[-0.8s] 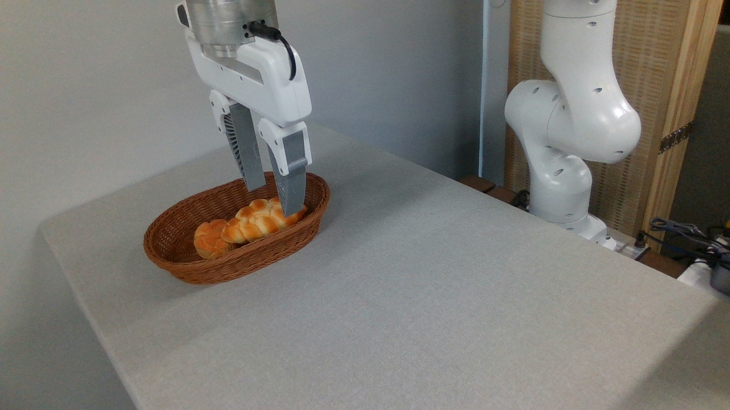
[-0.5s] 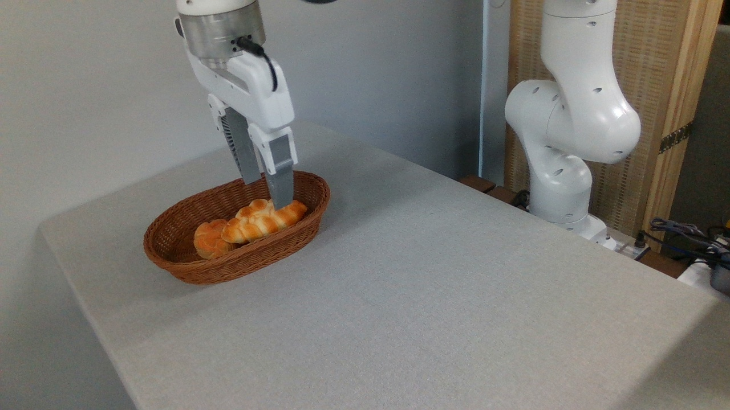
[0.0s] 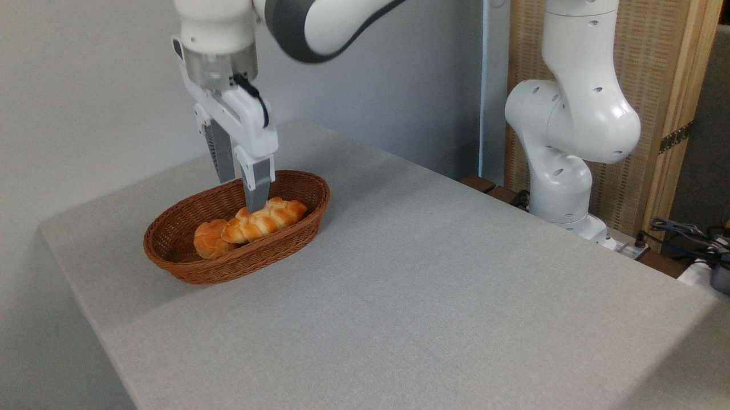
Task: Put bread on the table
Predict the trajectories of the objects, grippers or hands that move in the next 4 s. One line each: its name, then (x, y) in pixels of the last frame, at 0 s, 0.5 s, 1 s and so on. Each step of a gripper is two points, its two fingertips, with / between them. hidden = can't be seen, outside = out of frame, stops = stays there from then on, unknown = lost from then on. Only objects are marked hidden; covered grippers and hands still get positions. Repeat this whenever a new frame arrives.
long golden croissant: (263, 221) (263, 221) (263, 221) (262, 221) (258, 202) (265, 231) (271, 257) (256, 269) (237, 284)
robot gripper: (227, 181)/(255, 211) (243, 203)/(267, 229) (244, 210)/(268, 238) (248, 215)/(261, 231) (240, 195)/(255, 212) (248, 223)/(260, 242) (255, 246)/(263, 267) (250, 243)/(263, 266) (246, 240)/(263, 263)

